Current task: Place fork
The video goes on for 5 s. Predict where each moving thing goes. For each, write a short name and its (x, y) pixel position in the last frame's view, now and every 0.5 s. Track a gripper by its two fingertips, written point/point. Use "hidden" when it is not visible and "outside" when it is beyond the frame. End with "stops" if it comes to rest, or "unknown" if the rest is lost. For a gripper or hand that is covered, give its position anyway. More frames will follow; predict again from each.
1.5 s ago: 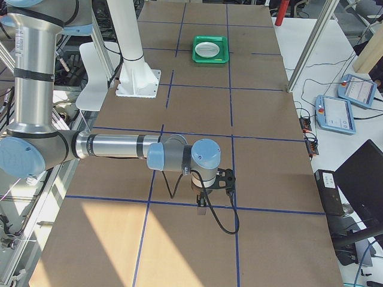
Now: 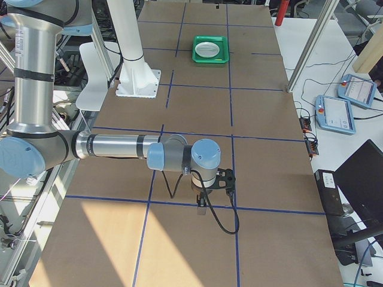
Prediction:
small pale plastic fork: (208, 50) (208, 50) (208, 50) (208, 50) (208, 50) (208, 49) (208, 48) (212, 41) (214, 37) (212, 38) (210, 40)
right gripper: (217, 9)/(217, 7) (214, 24)/(214, 22) (212, 39)/(212, 37) (209, 43)/(209, 41) (207, 48)/(207, 46) (205, 51)/(205, 49) (205, 49)/(205, 48) (209, 41)/(209, 40) (211, 36)/(211, 35) (209, 35)/(209, 34) (207, 34)/(207, 32)

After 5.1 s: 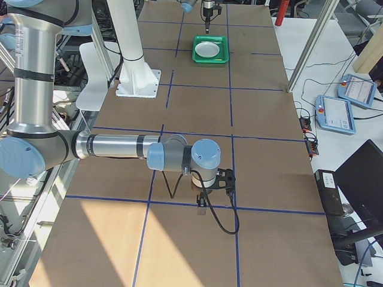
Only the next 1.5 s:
right gripper: (207, 33)/(207, 32) (210, 16)/(210, 15) outside outside

